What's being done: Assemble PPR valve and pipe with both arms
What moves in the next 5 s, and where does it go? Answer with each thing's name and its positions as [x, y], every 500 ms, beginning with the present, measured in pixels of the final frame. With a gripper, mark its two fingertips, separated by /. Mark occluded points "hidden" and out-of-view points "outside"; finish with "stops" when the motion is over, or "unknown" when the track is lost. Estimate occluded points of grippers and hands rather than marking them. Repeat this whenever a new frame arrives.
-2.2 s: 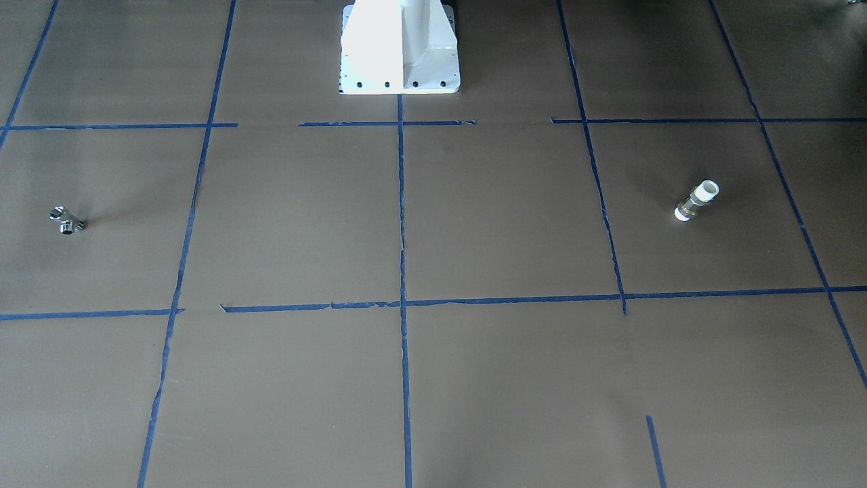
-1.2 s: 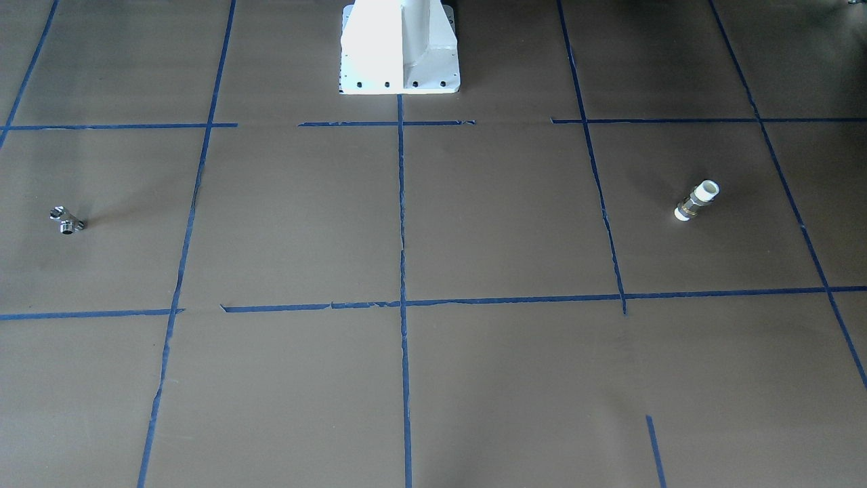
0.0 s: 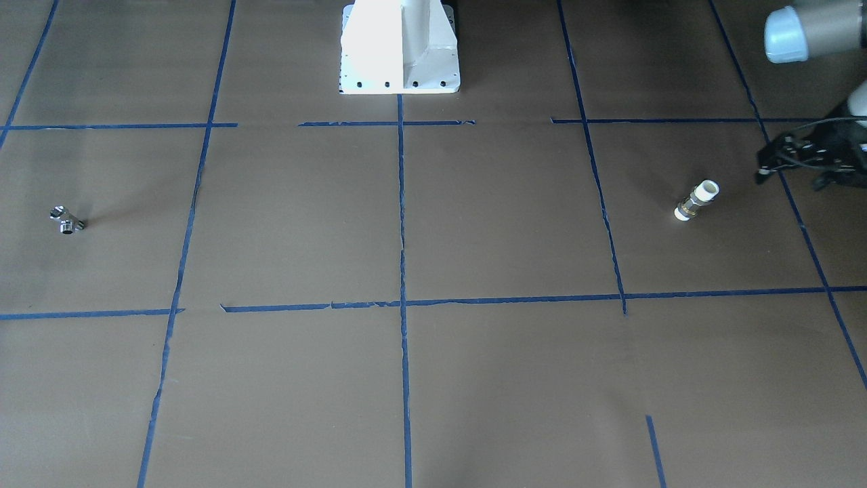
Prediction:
robot's left gripper: [778, 187]/[728, 181] [732, 184]/[686, 177] [727, 189]/[683, 184] [712, 194]/[669, 188] [701, 203]/[660, 196] [690, 204]/[668, 200] [690, 203]/[669, 199] [616, 212]/[594, 208] [487, 211]/[463, 208] [423, 221]/[400, 220] [412, 224]/[389, 222]

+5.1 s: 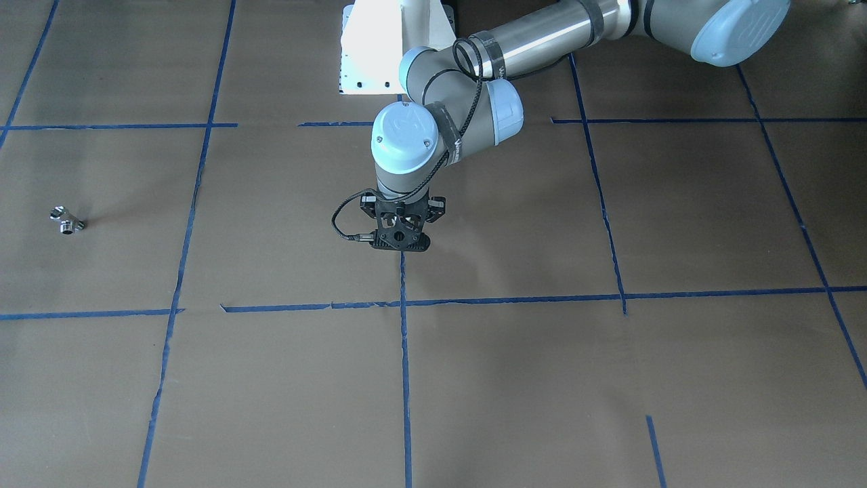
robot's left gripper: [411, 224]/[389, 222] [410, 222]/[388, 220] [410, 222]/[388, 220] [414, 223]/[390, 221] [424, 222]/[378, 218] [431, 218]/[384, 212] [452, 198]/[401, 190] [496, 190]/[445, 181] [507, 187]/[456, 178] stops
robot's right gripper: outside outside outside outside outside outside outside [33, 177]/outside [75, 206]/[27, 215] [88, 214]/[43, 223] [87, 219]/[69, 223]

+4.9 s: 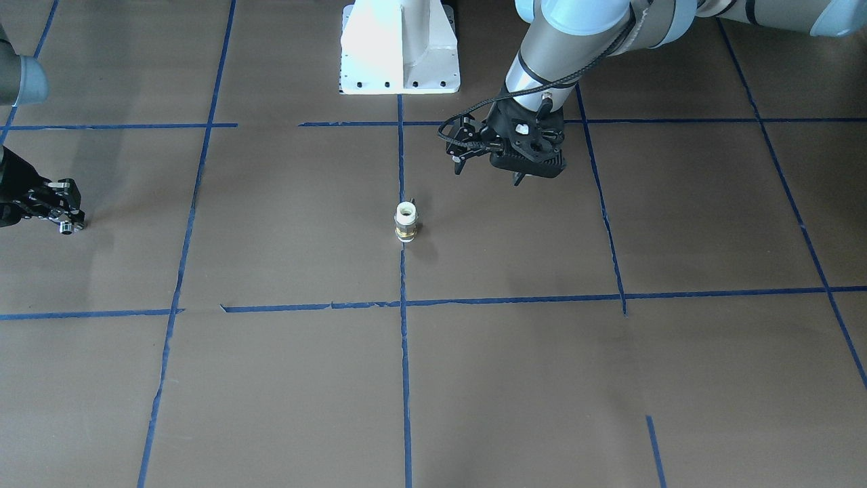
small chrome valve: [66, 220] [132, 214] [197, 208] [271, 199] [369, 182] [385, 186] [394, 193] [404, 200] stops
robot's left gripper: [506, 182]/[454, 172] [510, 181]/[458, 171] [521, 172]/[469, 161] [555, 173]/[505, 165] [596, 179]/[546, 173] [603, 180]/[554, 173] stops
robot's right gripper: [88, 219]/[66, 223] [91, 219]/[78, 222] [156, 214]/[143, 217] [300, 193]/[286, 193] [400, 184]/[386, 182] [423, 198]/[409, 194] [415, 198]/[401, 194] stops

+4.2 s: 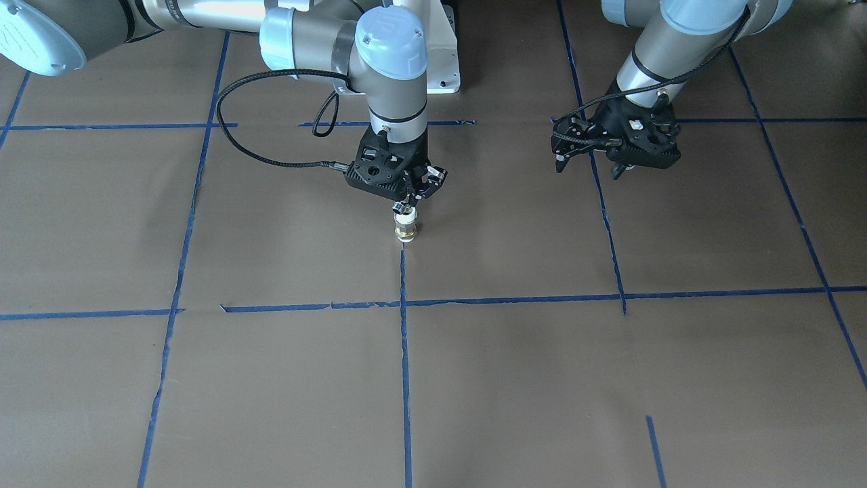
robot's left gripper: [602, 177]/[552, 170] [601, 175]/[552, 168] [600, 174]/[551, 167] [600, 172]/[551, 165] [599, 171]/[550, 164] [599, 171]/[550, 164] [599, 171]/[549, 163] [598, 170]/[549, 163] [599, 170]/[550, 162] [613, 171]/[564, 164] [665, 179]/[614, 168]
robot's right gripper: [414, 200]/[400, 195] [414, 200]/[400, 196] [414, 200]/[401, 196] [415, 200]/[401, 195] [414, 201]/[400, 196] [414, 202]/[400, 198] [414, 203]/[399, 199] [428, 204]/[385, 191] [405, 180]/[357, 169] [278, 162]/[228, 155] [119, 186]/[59, 182]

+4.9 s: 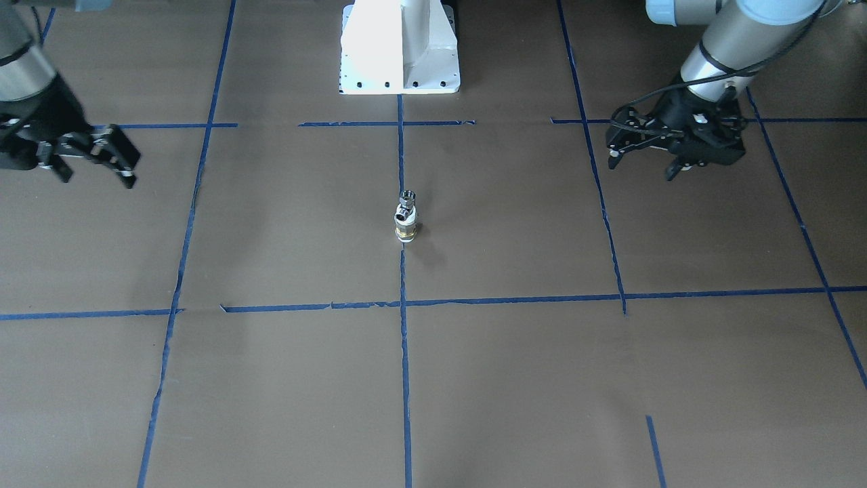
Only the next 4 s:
robot's left gripper: [652, 177]/[602, 167] [766, 196]/[712, 180] outside/[866, 187] outside outside outside outside outside outside
robot's right gripper: [142, 184]/[84, 179] outside outside outside outside outside outside outside outside

